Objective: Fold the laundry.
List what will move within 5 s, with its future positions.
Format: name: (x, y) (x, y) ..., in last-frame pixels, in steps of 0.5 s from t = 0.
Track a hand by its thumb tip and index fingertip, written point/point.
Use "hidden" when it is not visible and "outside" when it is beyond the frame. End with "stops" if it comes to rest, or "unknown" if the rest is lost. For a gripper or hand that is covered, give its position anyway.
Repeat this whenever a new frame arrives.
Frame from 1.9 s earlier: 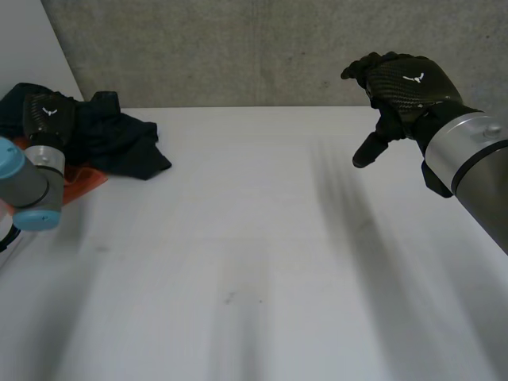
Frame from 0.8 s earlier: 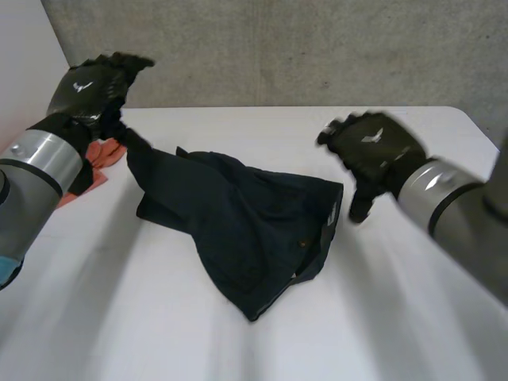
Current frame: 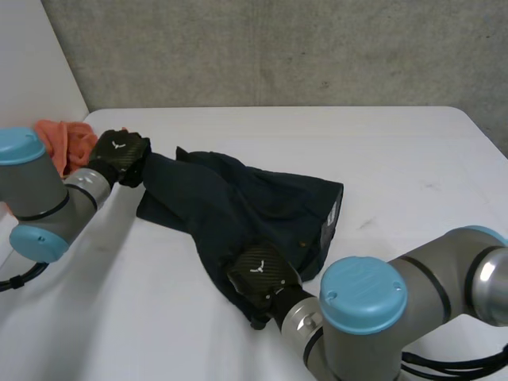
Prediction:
dark shorts: (246, 218) (246, 171) (255, 207) (262, 220) (255, 182) (258, 169) (262, 136) (251, 79) (262, 143) (274, 206) (269, 176)
left robot hand: (141, 173)/(148, 155) (123, 119)/(131, 99) (152, 196)/(168, 155) (169, 249)/(186, 204) (155, 187)/(168, 153) (151, 121)/(161, 99) (158, 95)/(166, 73) (151, 80)/(158, 53) (165, 180)/(178, 146) (179, 279)/(197, 240) (163, 200)/(176, 170)
right robot hand: (257, 325)/(233, 294) (353, 151)/(340, 129) (357, 202)/(342, 179) (362, 223)/(346, 201) (382, 173)/(364, 148) (393, 127)/(373, 101) (380, 99)/(365, 74) (378, 86)/(365, 59) (379, 171)/(364, 143) (381, 256)/(363, 228) (402, 183)/(384, 155)

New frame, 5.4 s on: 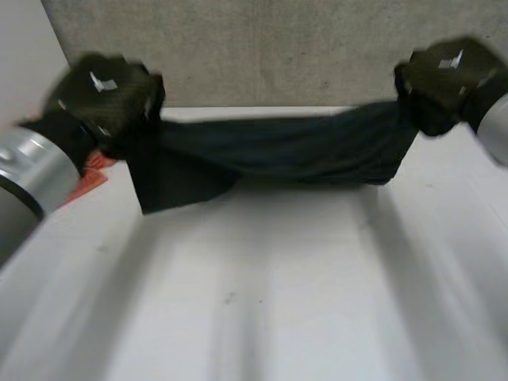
dark shorts: (266, 152) (274, 200) (266, 38) (270, 120) (275, 201) (286, 230) (283, 226) (307, 226) (327, 230) (300, 235) (300, 242)
left robot hand: (149, 137)/(160, 115) (168, 165)/(178, 152) outside outside outside (210, 179)/(221, 156) (206, 186)/(220, 138) (203, 203)/(220, 134) (201, 213)/(216, 133) (224, 215)/(241, 138) (267, 222)/(291, 145)
right robot hand: (419, 125)/(401, 97) (379, 157)/(360, 133) outside outside outside (399, 220)/(383, 196) (390, 234)/(371, 206) (417, 237)/(397, 207) (375, 240)/(361, 211) (281, 252)/(267, 211) (356, 247)/(337, 179)

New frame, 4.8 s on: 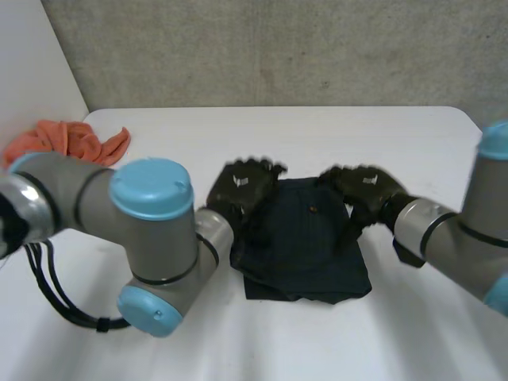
dark shorts: (300, 242) (300, 242) (299, 242) (307, 233) (348, 195) (381, 183) (381, 183) (394, 177) (454, 165) (460, 173) (460, 174)
left robot hand: (264, 238)/(285, 169) (273, 197)/(300, 108) (273, 194)/(306, 98) (268, 206)/(303, 114) (266, 207)/(300, 116) (263, 217)/(295, 131) (261, 226)/(292, 141) (260, 229)/(289, 145) (256, 230)/(286, 147) (256, 237)/(286, 155) (256, 240)/(285, 159)
right robot hand: (340, 248)/(317, 181) (381, 244)/(366, 175) (376, 264)/(359, 212) (362, 244)/(344, 216) (387, 179)/(371, 160) outside (438, 209)/(421, 165) (451, 183)/(442, 165) (506, 155)/(503, 135) outside outside

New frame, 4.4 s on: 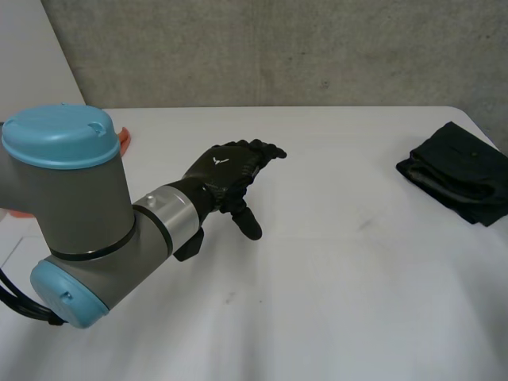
dark shorts: (460, 173) (460, 174) (459, 175) (459, 176) (458, 177) (459, 179) (459, 179) (451, 169) (442, 161) (447, 167) (448, 170)
left robot hand: (256, 237)/(286, 155) (256, 239)/(285, 158) (256, 242)/(285, 162) (255, 245)/(285, 165) (254, 248)/(283, 168) (250, 248)/(277, 169) (249, 250)/(276, 170) (247, 249)/(274, 170) (206, 228)/(228, 152) (111, 177)/(120, 109) (63, 150)/(68, 103)
right robot hand: outside outside outside outside (505, 198)/(487, 155) outside (476, 221)/(454, 169) (464, 194)/(444, 145) (421, 187)/(399, 138) (351, 229)/(320, 166) (334, 263)/(298, 193)

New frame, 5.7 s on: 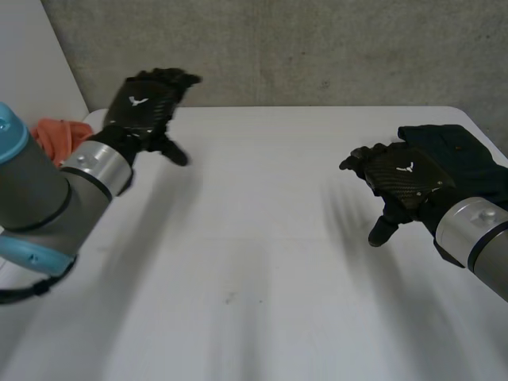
orange towel: (60, 165) (80, 154) (99, 143) (223, 224) (240, 246) (240, 246) (205, 187) (171, 134) (172, 165) (177, 174) (168, 172)
left robot hand: (185, 163)/(200, 79) (160, 146)/(172, 88) (134, 130)/(143, 97) (240, 191)/(260, 116) (142, 216)/(167, 152) (112, 201)/(123, 174) outside outside (134, 16)/(142, 5) (163, 47)/(165, 25) (135, 39)/(135, 15)
right robot hand: (374, 241)/(341, 167) (375, 241)/(343, 166) (376, 240)/(346, 166) (393, 224)/(366, 148) (343, 302)/(303, 225) (331, 336)/(286, 265) (373, 258)/(335, 175) (394, 185)/(368, 94) (292, 224)/(286, 154) (221, 229)/(226, 155) (272, 161)/(262, 105)

